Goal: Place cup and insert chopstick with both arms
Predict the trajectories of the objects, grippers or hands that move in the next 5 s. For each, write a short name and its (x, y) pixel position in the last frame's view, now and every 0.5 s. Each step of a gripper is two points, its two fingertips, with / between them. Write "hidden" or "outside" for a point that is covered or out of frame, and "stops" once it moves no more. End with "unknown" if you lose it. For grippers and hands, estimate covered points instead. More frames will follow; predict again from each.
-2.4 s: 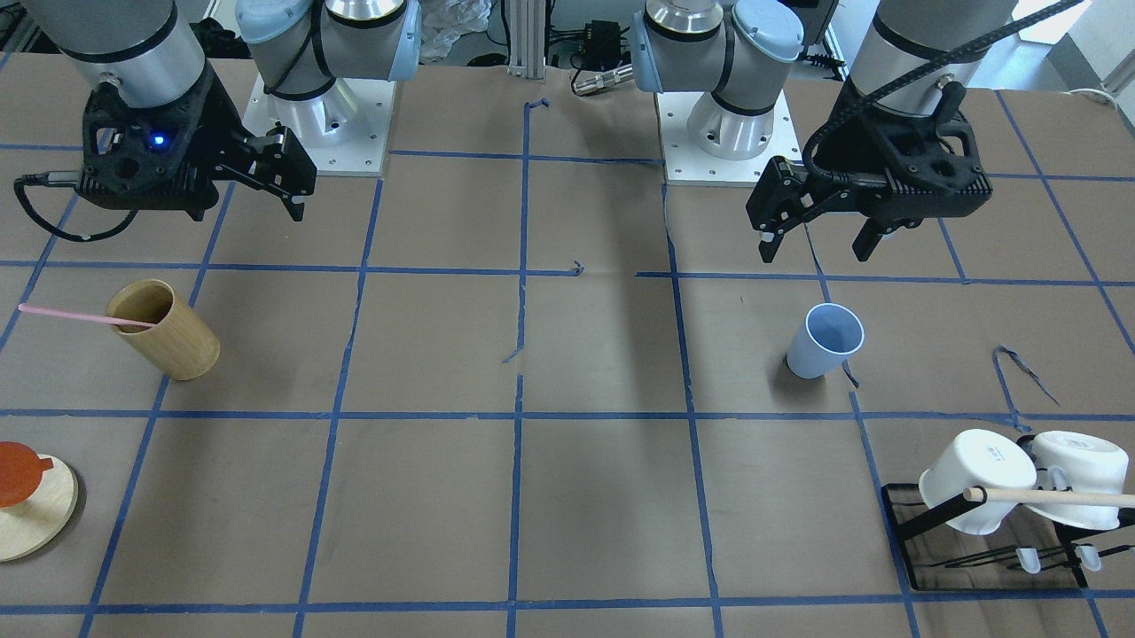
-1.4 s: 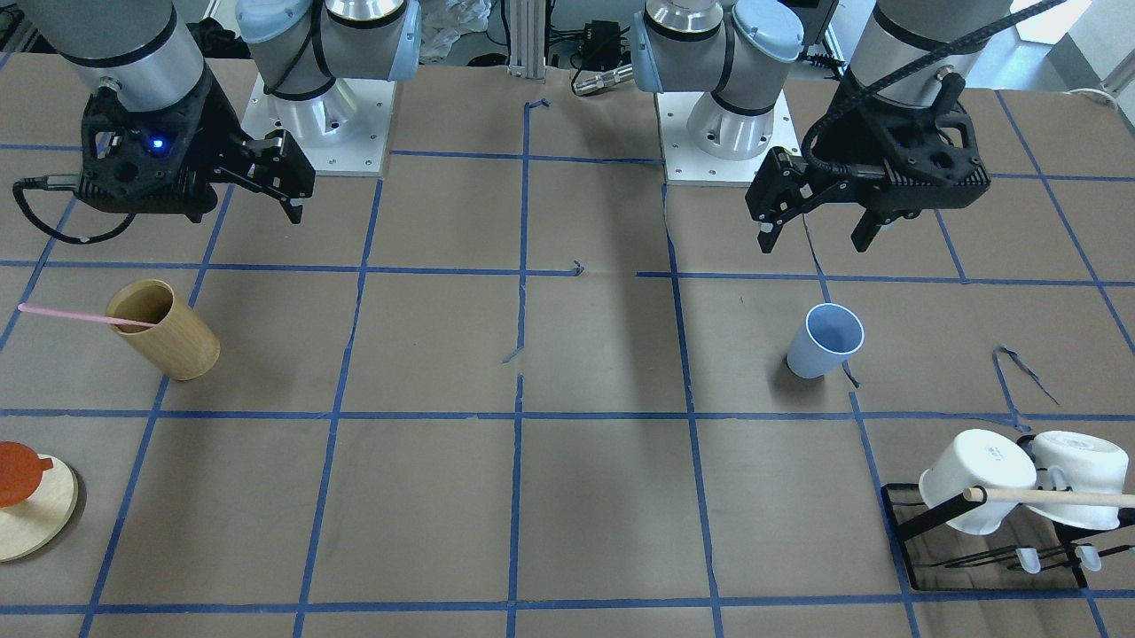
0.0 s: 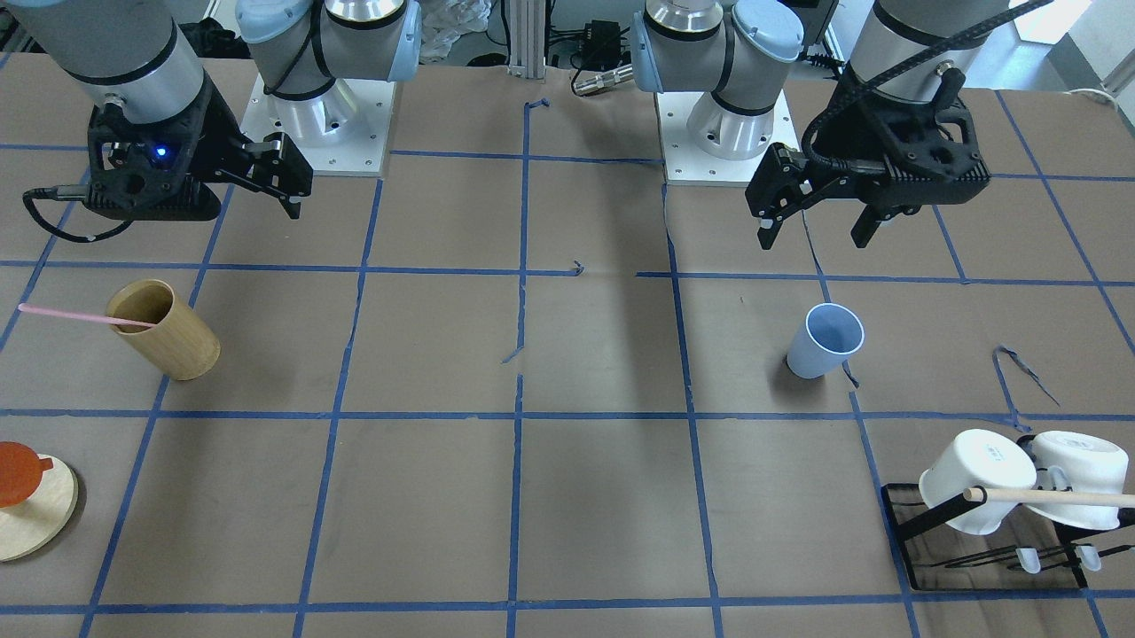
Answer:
light blue cup: (825, 340) (825, 340) (825, 340) (825, 340) (825, 340) (825, 340) (820, 339) (811, 338) (753, 332) (649, 324) (585, 314)
robot's left gripper: (852, 242)/(766, 244) (852, 242)/(766, 244) (861, 246)/(776, 246) (935, 267)/(857, 263) (926, 298)/(864, 296) (899, 314)/(844, 311) (876, 316)/(828, 315) (836, 326)/(829, 326) (815, 325)/(812, 325) (684, 314)/(681, 314) (586, 290)/(583, 291)
robot's right gripper: (293, 212)/(205, 211) (295, 216)/(207, 215) (287, 221)/(199, 225) (197, 223)/(106, 243) (137, 233)/(53, 268) (119, 253)/(50, 306) (105, 273)/(47, 334) (87, 268)/(36, 329) (67, 266)/(25, 316) (63, 272)/(32, 309) (59, 276)/(41, 298)

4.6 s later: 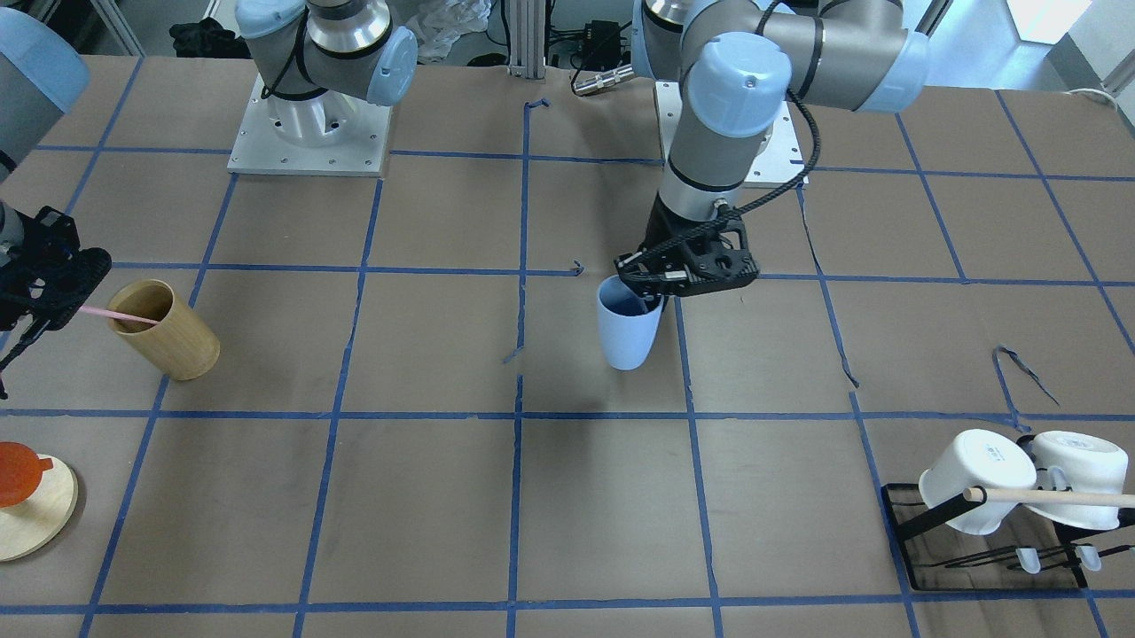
light blue cup: (628, 323) (573, 311) (533, 303) stops
pink chopstick: (96, 312) (98, 306) (101, 300) (106, 293) (112, 287) (115, 291) (119, 295) (118, 292) (114, 287) (113, 282) (113, 278)
robot's left gripper: (657, 308)/(653, 309) (577, 288)/(573, 289) (559, 289)/(556, 290) (551, 290)/(547, 290) (552, 293)/(544, 293) (571, 289)/(526, 293) (644, 291)/(577, 296) (747, 261)/(672, 263) (833, 232)/(751, 225) (878, 241)/(789, 235) (890, 236)/(799, 232)
robot's right gripper: (63, 272)/(33, 308) (57, 278)/(46, 293) (60, 270)/(56, 276) (58, 268)/(53, 274) (76, 252)/(45, 292) (99, 239)/(56, 298) (115, 238)/(75, 292) (110, 239)/(72, 289) (100, 239)/(65, 282) (85, 252)/(75, 266) (77, 254)/(73, 260)

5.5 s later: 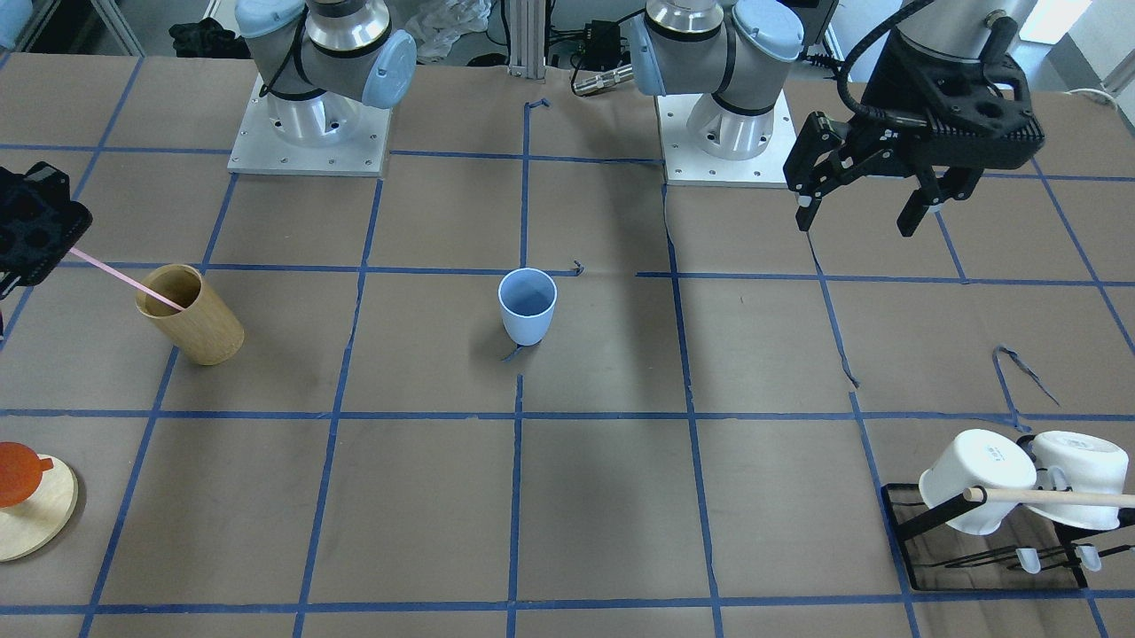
pink chopstick: (113, 273) (91, 250) (146, 250) (261, 270) (368, 263) (472, 252) (517, 245) (535, 243) (535, 248) (534, 255) (534, 281)
robot's left gripper: (898, 231)/(804, 226) (900, 224)/(806, 220) (905, 208)/(811, 203) (905, 216)/(810, 211) (905, 217)/(811, 212) (903, 219)/(810, 214) stops
robot's right gripper: (60, 236)/(55, 242) (17, 193)/(11, 199) (33, 162)/(25, 167) (218, 190)/(210, 192) (387, 193)/(380, 193) (494, 203)/(489, 200) (540, 198)/(536, 193) (549, 197)/(546, 192) (549, 200)/(546, 195) (548, 211)/(545, 206) (547, 222)/(541, 213)

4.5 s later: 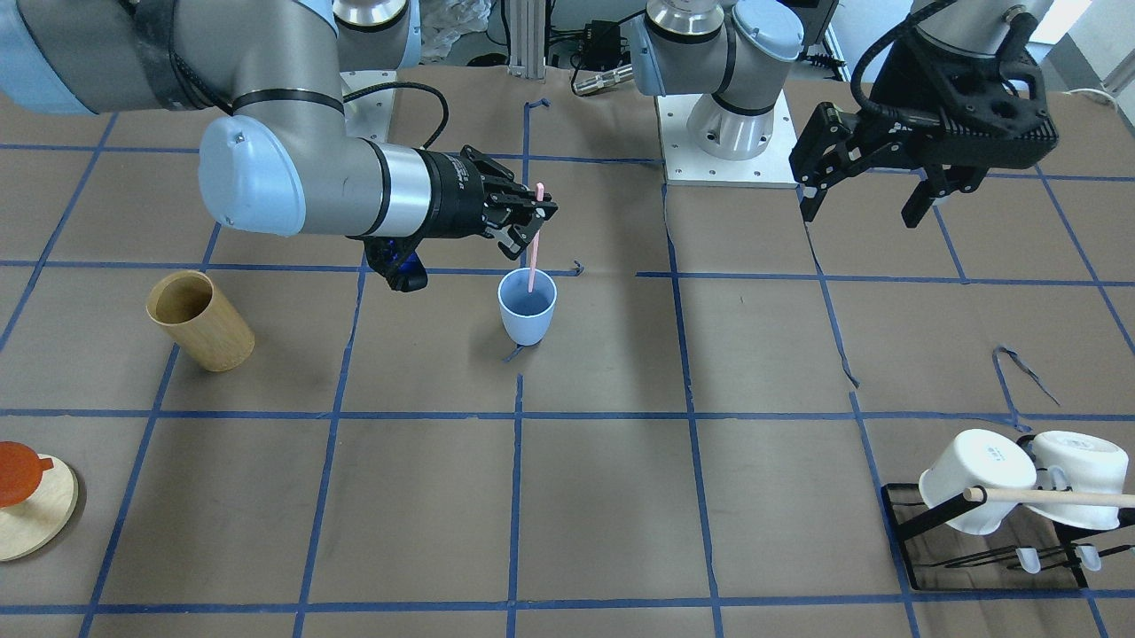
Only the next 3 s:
pink chopstick: (534, 253) (534, 279) (534, 304) stops
robot's right gripper: (548, 209)/(545, 204) (546, 221)/(542, 214) (550, 242)/(518, 193) (503, 271)/(462, 221) (417, 312)/(358, 280) (309, 324)/(226, 315) (279, 281)/(186, 279)

